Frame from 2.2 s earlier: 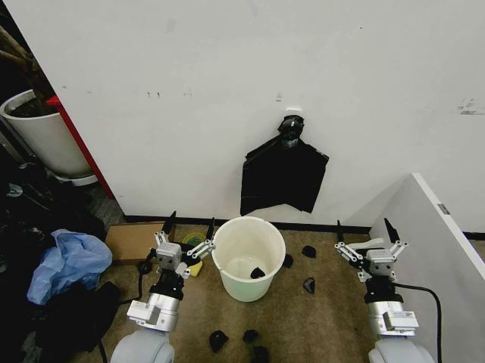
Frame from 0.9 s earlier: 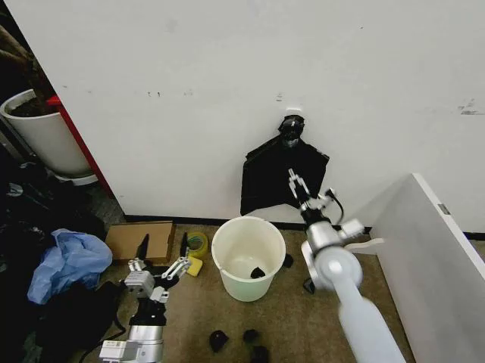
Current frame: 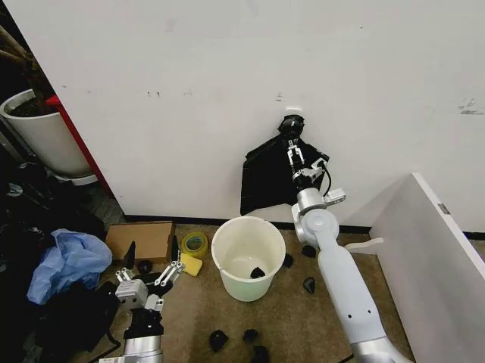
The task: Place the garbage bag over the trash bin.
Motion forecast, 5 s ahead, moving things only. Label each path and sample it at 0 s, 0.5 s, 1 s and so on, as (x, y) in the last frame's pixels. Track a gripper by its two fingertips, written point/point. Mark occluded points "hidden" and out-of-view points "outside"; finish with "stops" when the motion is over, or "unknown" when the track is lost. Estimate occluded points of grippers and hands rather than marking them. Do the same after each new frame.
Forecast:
black garbage bag: (283, 171) (283, 171) (283, 171) (284, 173) (286, 185) (282, 184) (279, 183) (280, 182) stops
robot's left gripper: (135, 245)/(174, 239) (134, 246)/(172, 240) (134, 244)/(173, 239) (135, 237)/(172, 232) (143, 228)/(178, 224) (144, 221)/(179, 218) (143, 223)/(178, 219) (144, 230)/(179, 226) (128, 233)/(165, 227) (130, 235)/(167, 229) (132, 234)/(169, 227)
robot's right gripper: (291, 150)/(288, 136) (290, 144)/(289, 139) (290, 159)/(290, 159) (289, 199)/(289, 199) (284, 241)/(284, 241) (262, 278)/(262, 279) (269, 256)/(266, 260) (307, 216)/(289, 224) (318, 204)/(296, 216) (306, 204)/(293, 211) (306, 206)/(306, 206)

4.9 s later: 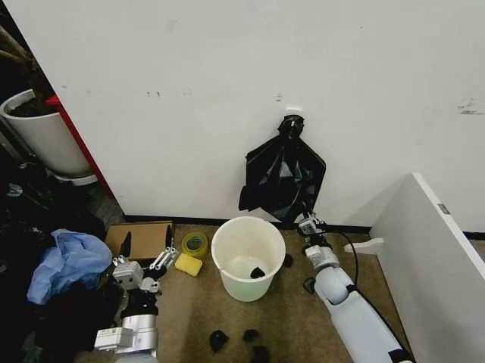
black garbage bag: (283, 180) (281, 178) (281, 178) (280, 178) (280, 178) (280, 180) (270, 191) (241, 212) (237, 219) (242, 222) (246, 226)
robot's left gripper: (132, 235)/(168, 228) (157, 213)/(192, 218) (192, 193)/(218, 210) (236, 185)/(253, 205) (241, 183)/(248, 191) (234, 184)/(235, 184) (219, 197)/(219, 197) (191, 179)/(191, 179) (195, 182)/(195, 182) (201, 181)/(201, 181) (208, 194)/(208, 194)
robot's right gripper: (306, 206)/(305, 207) (302, 203)/(302, 203) (291, 204)/(291, 204) (288, 205)/(287, 205) (289, 206)/(289, 206) (296, 212)/(296, 212) (289, 237)/(289, 237) (278, 223)/(278, 223) (275, 227)/(275, 227) (279, 212)/(279, 212) (279, 216)/(279, 216)

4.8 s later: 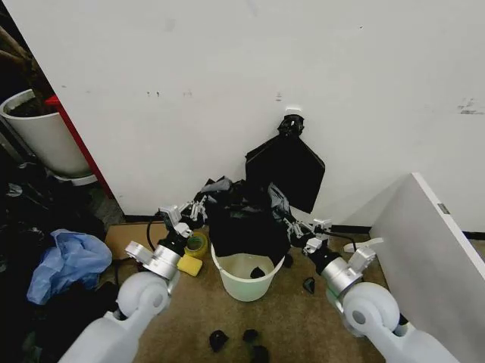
black garbage bag: (246, 221) (247, 235) (249, 249) (246, 252) (242, 255) (243, 259) (243, 259) (242, 260) stops
robot's left gripper: (207, 186)/(207, 186) (205, 212)/(205, 212) (218, 246)/(218, 246) (199, 259)/(199, 259) (201, 272)/(201, 272) (201, 272)/(201, 272) (200, 274)/(200, 274) (185, 274)/(201, 275) (186, 275)/(214, 280) (193, 275)/(222, 278) (192, 277)/(221, 281)
robot's right gripper: (281, 211)/(281, 211) (274, 242)/(274, 242) (285, 267)/(284, 267) (286, 283)/(286, 283) (279, 290)/(279, 290) (282, 283)/(282, 283) (281, 280)/(280, 281) (291, 288)/(277, 297) (289, 277)/(266, 296) (291, 281)/(270, 291) (284, 282)/(271, 304)

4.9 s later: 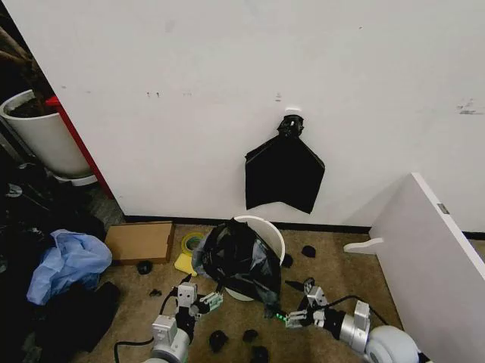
black garbage bag: (239, 262) (238, 259) (239, 259) (239, 257) (240, 256) (242, 258) (244, 257) (245, 257) (242, 257) (251, 252) (261, 258)
white trash bin: (247, 257) (247, 257) (247, 257) (248, 256) (249, 256) (249, 256) (250, 255) (250, 255) (248, 255) (265, 256) (274, 267)
robot's left gripper: (192, 277)/(221, 280) (219, 261)/(246, 268) (248, 267)/(271, 274) (258, 261)/(268, 264) (258, 271)/(271, 278) (240, 279)/(266, 299) (174, 249)/(208, 255) (169, 237)/(205, 240) (167, 239)/(203, 241) (168, 237)/(203, 238) (177, 235)/(210, 236)
robot's right gripper: (284, 286)/(269, 307) (285, 275)/(271, 297) (287, 275)/(273, 297) (286, 276)/(272, 301) (303, 257)/(290, 280) (303, 222)/(283, 227) (277, 219)/(259, 229) (280, 223)/(270, 228) (272, 228)/(271, 228) (295, 242)/(294, 242) (306, 269)/(305, 269)

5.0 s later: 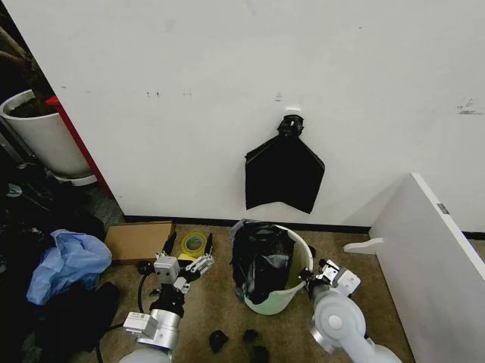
white trash bin: (274, 267) (272, 268) (271, 269) (271, 269) (271, 269) (271, 269) (271, 269) (271, 269) (271, 269) (265, 275) (261, 265)
small black lump: hidden hidden hidden hidden hidden hidden hidden hidden hidden (270, 306) (269, 293)
robot's left gripper: (177, 235)/(210, 236) (171, 235)/(204, 236) (170, 239)/(203, 239) (167, 240)/(200, 239) (177, 246)/(208, 245) (194, 263)/(220, 263) (220, 262)/(244, 259) (229, 267)/(254, 265) (238, 269)/(251, 268) (230, 264)/(231, 264) (225, 252)/(226, 252)
robot's right gripper: (306, 269)/(305, 269) (305, 259)/(294, 251) (294, 247)/(269, 241) (296, 251)/(278, 248) (285, 254)/(281, 254) (292, 246)/(292, 246) (292, 239)/(292, 239) (294, 236)/(294, 236) (293, 239)/(293, 239) (293, 232)/(293, 232) (302, 235)/(302, 235)

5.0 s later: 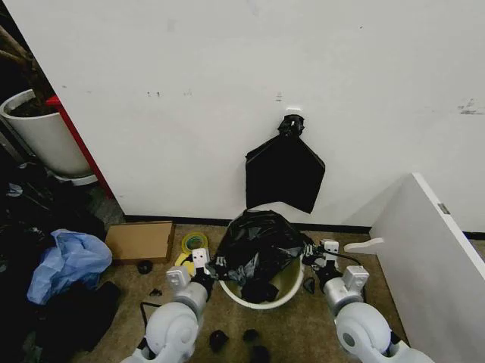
black garbage bag: (260, 250) (242, 234) (247, 231) (240, 220) (232, 210) (235, 214) (239, 221) (246, 223) (246, 226) stops
white trash bin: (261, 265) (240, 241) (247, 249) (235, 237) (230, 226) (233, 228) (238, 233) (244, 235) (243, 234) (242, 229) (242, 227)
small black lump: (269, 293) hidden (264, 288) (244, 267) (249, 257) (250, 258) (249, 260) (254, 262) (254, 264) hidden hidden
robot's left gripper: (225, 252)/(226, 252) (202, 233)/(203, 233) (205, 238)/(206, 238) (198, 219)/(199, 219) (195, 214)/(196, 214) (189, 220)/(190, 220) (203, 220)/(205, 220) (207, 220)/(208, 220) (206, 222)/(207, 222) (206, 218)/(207, 218) (202, 215)/(203, 214)
robot's right gripper: (302, 235)/(302, 235) (296, 241)/(296, 241) (293, 224)/(293, 224) (304, 231)/(303, 231) (293, 241)/(289, 242) (293, 231)/(274, 243) (287, 232)/(262, 257) (283, 239)/(271, 252) (269, 247)/(269, 248) (250, 295)/(250, 295) (265, 303)/(265, 303)

